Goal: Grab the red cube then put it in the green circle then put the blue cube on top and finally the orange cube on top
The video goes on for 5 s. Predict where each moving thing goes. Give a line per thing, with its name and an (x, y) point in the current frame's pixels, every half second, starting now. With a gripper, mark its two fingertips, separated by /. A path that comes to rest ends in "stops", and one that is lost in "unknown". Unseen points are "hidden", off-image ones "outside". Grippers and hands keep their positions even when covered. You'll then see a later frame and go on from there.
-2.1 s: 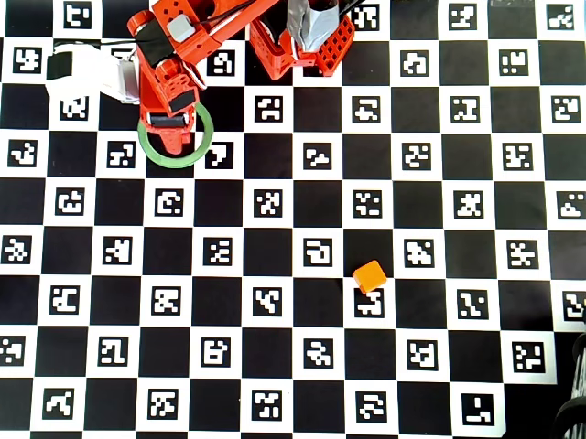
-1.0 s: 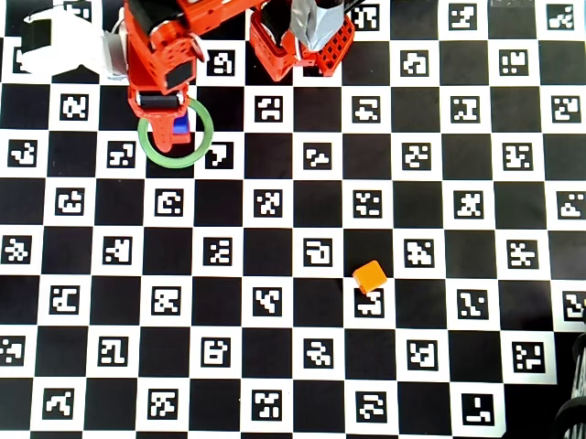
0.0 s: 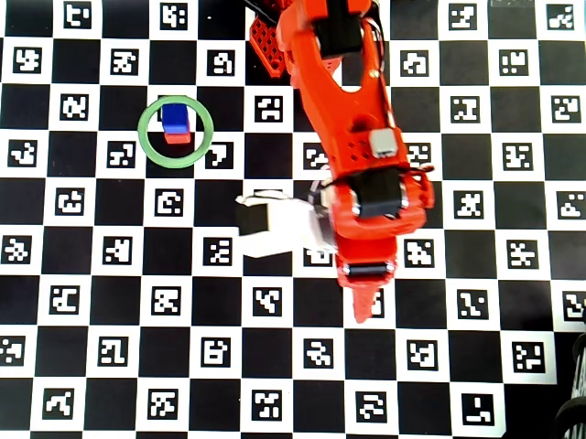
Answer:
red robot gripper: (362, 322)/(358, 253) (377, 325)/(370, 264) (379, 324)/(372, 267) (380, 323)/(370, 266) (386, 324)/(369, 266) (391, 325)/(368, 265) (397, 326)/(367, 265) (405, 327)/(365, 264) (385, 300)/(365, 264) (373, 277)/(362, 255) (322, 250)/(315, 227)

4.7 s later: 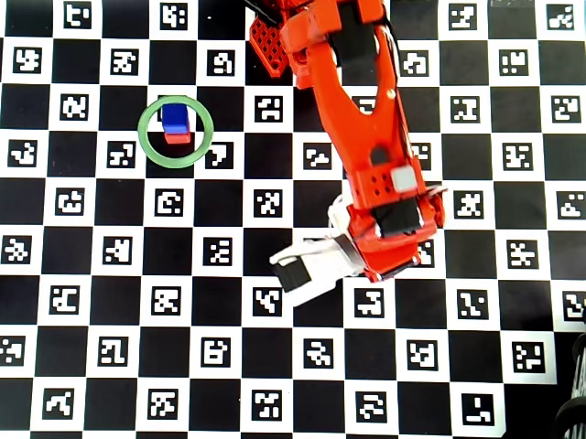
red robot gripper: (371, 270)/(361, 249) (290, 236)/(285, 213) (209, 182)/(207, 158) (166, 142)/(166, 118) (181, 123)/(179, 100) (179, 124)/(177, 100) (175, 129)/(173, 104) stops

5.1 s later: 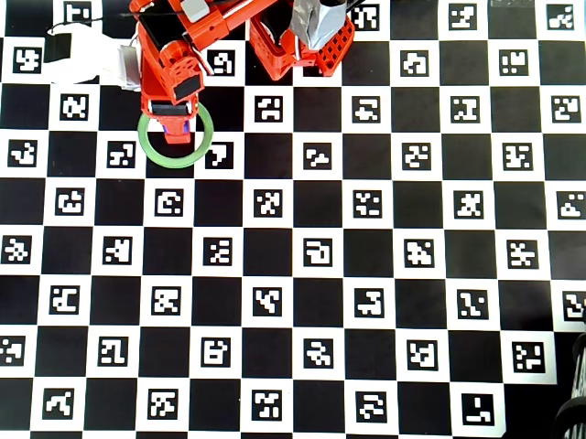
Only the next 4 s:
red robot gripper: (175, 131)/(172, 105) (175, 138)/(172, 105) (178, 157)/(173, 104) (171, 176)/(179, 115) (219, 216)/(231, 166) (283, 214)/(284, 192) (297, 181)/(290, 172) (305, 164)/(296, 159) (305, 162)/(296, 159)

